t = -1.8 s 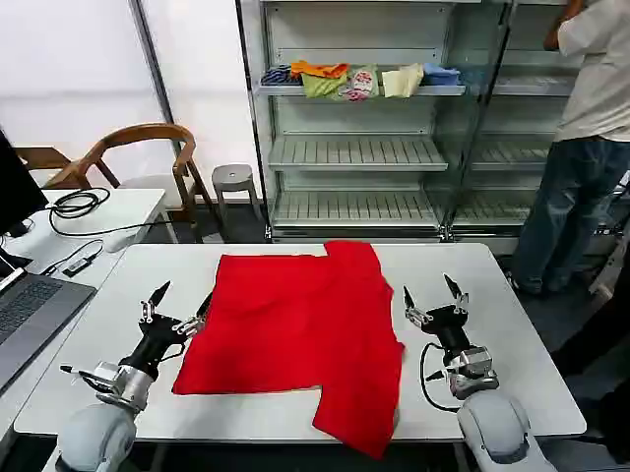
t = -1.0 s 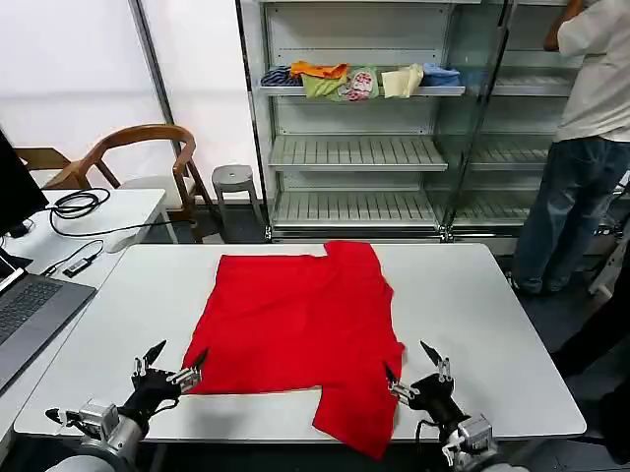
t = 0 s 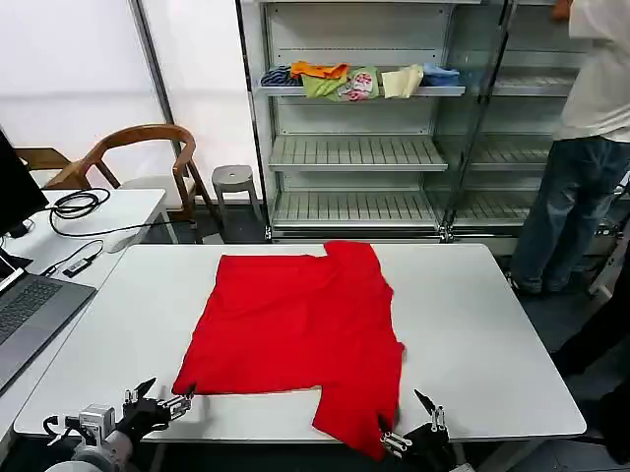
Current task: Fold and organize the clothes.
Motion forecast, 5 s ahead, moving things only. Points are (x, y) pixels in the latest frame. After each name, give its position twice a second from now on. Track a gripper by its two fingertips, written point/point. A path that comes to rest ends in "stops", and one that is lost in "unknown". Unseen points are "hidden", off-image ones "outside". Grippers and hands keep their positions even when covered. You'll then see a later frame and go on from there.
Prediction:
red T-shirt with bear print: (305, 332) (305, 332) (305, 332) (305, 332) (305, 330) (304, 327) (303, 317) (301, 304) (300, 299) stops
robot's left gripper: (161, 376)/(196, 379) (160, 379)/(194, 380) (177, 380)/(178, 380) (181, 382)/(182, 382) (191, 380)/(192, 380) (185, 359)/(186, 359) (192, 333)/(192, 333) (195, 313)/(195, 313) (199, 308)/(200, 308) (186, 307)/(214, 305) (179, 304)/(207, 302)
robot's right gripper: (372, 414)/(405, 395) (366, 421)/(399, 402) (379, 417)/(386, 413) (382, 418)/(382, 418) (378, 411)/(378, 411) (381, 379)/(381, 379) (378, 337)/(378, 337) (372, 311)/(372, 311) (369, 298)/(369, 298) (355, 304)/(384, 292) (369, 297)/(398, 286)

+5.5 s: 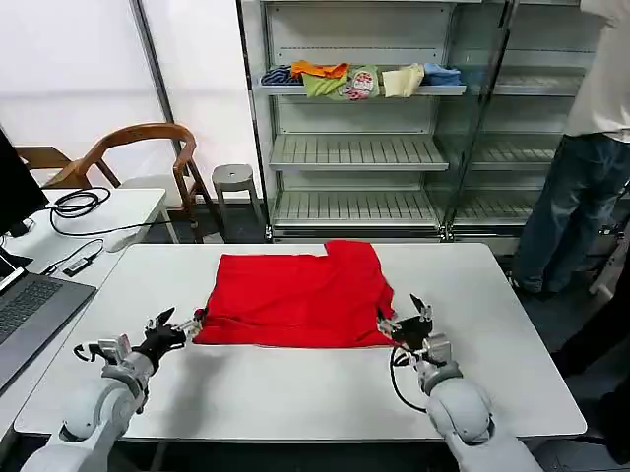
red T-shirt with bear print: (300, 298) (300, 298) (300, 298) (301, 298) (304, 304) (307, 316) (308, 329) (310, 343) (310, 348) stops
robot's left gripper: (181, 309)/(211, 309) (185, 319)/(216, 320) (200, 326)/(201, 326) (203, 330)/(204, 330) (204, 336)/(205, 336) (204, 362)/(205, 362) (184, 382)/(218, 385) (174, 364)/(209, 369) (185, 325)/(218, 330) (195, 300)/(224, 303) (202, 287)/(229, 290)
robot's right gripper: (377, 318)/(408, 308) (377, 333)/(408, 324) (390, 331)/(390, 331) (389, 332)/(389, 332) (398, 336)/(398, 336) (412, 359)/(412, 359) (397, 385)/(431, 373) (409, 358)/(445, 347) (388, 306)/(421, 298) (375, 274)/(405, 268) (360, 259)/(387, 255)

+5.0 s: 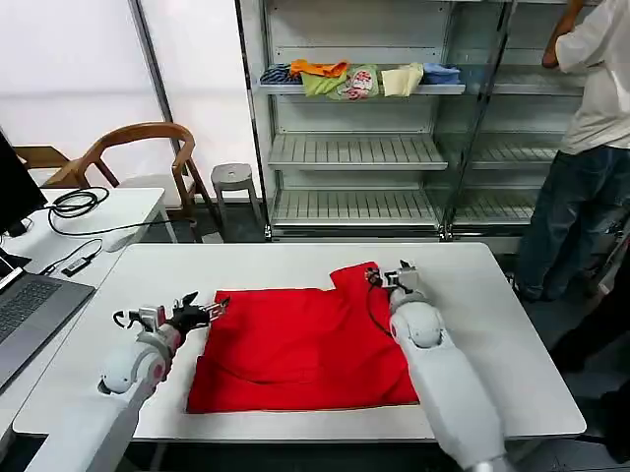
red T-shirt with bear print: (310, 348) (310, 348) (310, 348) (310, 348) (310, 347) (309, 350) (308, 355) (308, 359) (308, 363) stops
robot's left gripper: (202, 287)/(229, 290) (204, 287)/(231, 289) (217, 288)/(218, 288) (222, 290)/(223, 290) (221, 288)/(222, 288) (218, 293)/(219, 294) (215, 306)/(216, 306) (216, 319)/(217, 319) (214, 325)/(215, 325) (208, 325)/(209, 325) (210, 343)/(211, 343)
robot's right gripper: (360, 259)/(387, 255) (353, 261)/(379, 258) (363, 264)/(363, 264) (362, 266)/(362, 266) (364, 262)/(364, 262) (374, 269)/(374, 269) (379, 290)/(379, 290) (380, 309)/(380, 309) (382, 313)/(382, 313) stops

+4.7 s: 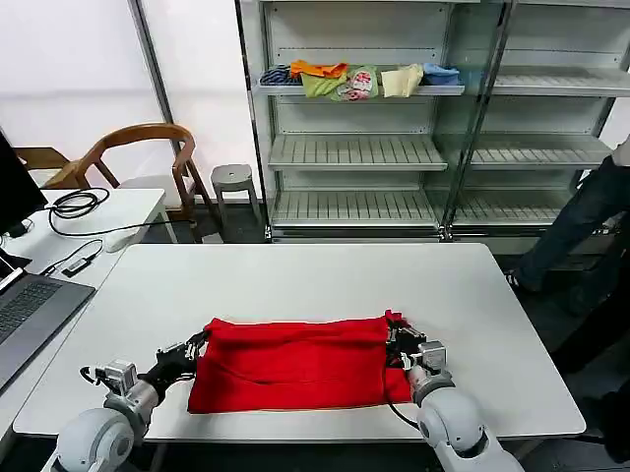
red T-shirt with bear print: (308, 365) (310, 366) (310, 366) (310, 366) (310, 366) (310, 366) (310, 366) (300, 365) (275, 364) (249, 363) (213, 358)
robot's left gripper: (209, 329)/(210, 330) (192, 347)/(222, 354) (187, 342)/(219, 350) (192, 333)/(226, 338) (191, 335)/(226, 336) (197, 344)/(231, 341) (193, 348)/(227, 343) (213, 352)/(214, 352) (216, 351)/(217, 351) (161, 338)/(162, 338) (102, 313)/(103, 313)
robot's right gripper: (383, 316)/(383, 316) (368, 326)/(399, 318) (379, 325)/(411, 317) (403, 313)/(437, 306) (433, 318)/(470, 311) (442, 323)/(480, 317) (442, 322)/(480, 317) (439, 322)/(477, 316) (438, 321)/(476, 315) stops

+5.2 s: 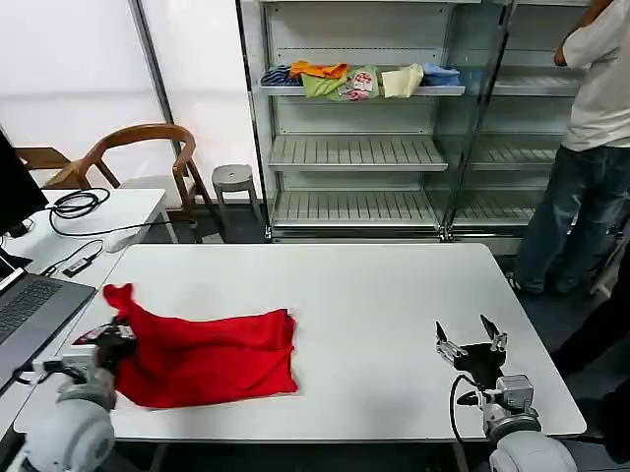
red T-shirt with bear print: (198, 356) (228, 354) (232, 355) (236, 356) (237, 357) (237, 357) (237, 357) (237, 357) (237, 357) (230, 355) (195, 356)
robot's left gripper: (136, 308)/(137, 308) (213, 317)/(214, 317) (235, 308)/(236, 308) (242, 316)/(277, 316) (254, 294)/(290, 294) (183, 308)/(219, 307) (176, 332)/(211, 330) (174, 343)/(208, 340) (197, 348)/(198, 348) (201, 347)/(202, 347) (162, 331)/(163, 331)
robot's right gripper: (439, 320)/(477, 314) (450, 326)/(489, 321) (453, 326)/(492, 321) (448, 323)/(487, 317) (444, 318)/(482, 313) (442, 314)/(480, 309) (447, 315)/(485, 309) (444, 314)/(482, 308) (443, 312)/(481, 306) (444, 313)/(482, 306) (440, 309)/(479, 302)

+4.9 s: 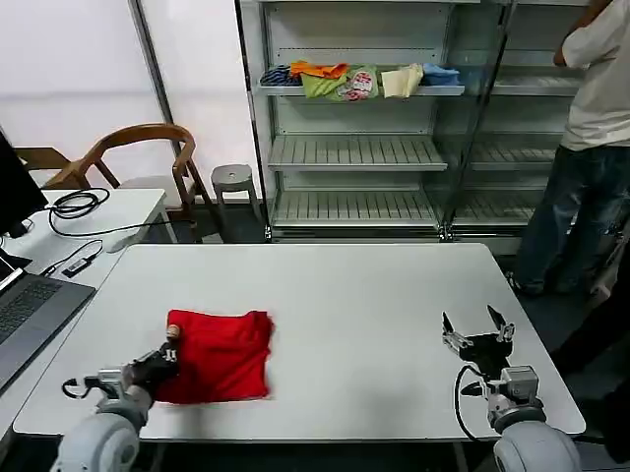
red T-shirt with bear print: (211, 357) (129, 346) (137, 344) (185, 358) (220, 361) (252, 357) (282, 356) stops
robot's left gripper: (177, 334)/(177, 334) (81, 311)/(82, 311) (138, 308)/(139, 308) (178, 318)/(179, 318) (240, 326)/(241, 326) (275, 313)/(312, 313) (301, 286)/(337, 280) (203, 252)/(240, 251) (161, 252)/(200, 259) (160, 252)/(199, 263) (154, 257)/(192, 267)
robot's right gripper: (442, 310)/(480, 303) (438, 305)/(476, 298) (447, 308)/(486, 301) (452, 313)/(492, 307) (460, 316)/(500, 309) (461, 312)/(501, 305) (454, 307)/(494, 301) (436, 299)/(474, 291) (408, 293)/(444, 284) (405, 289)/(439, 281) (405, 286)/(440, 277)

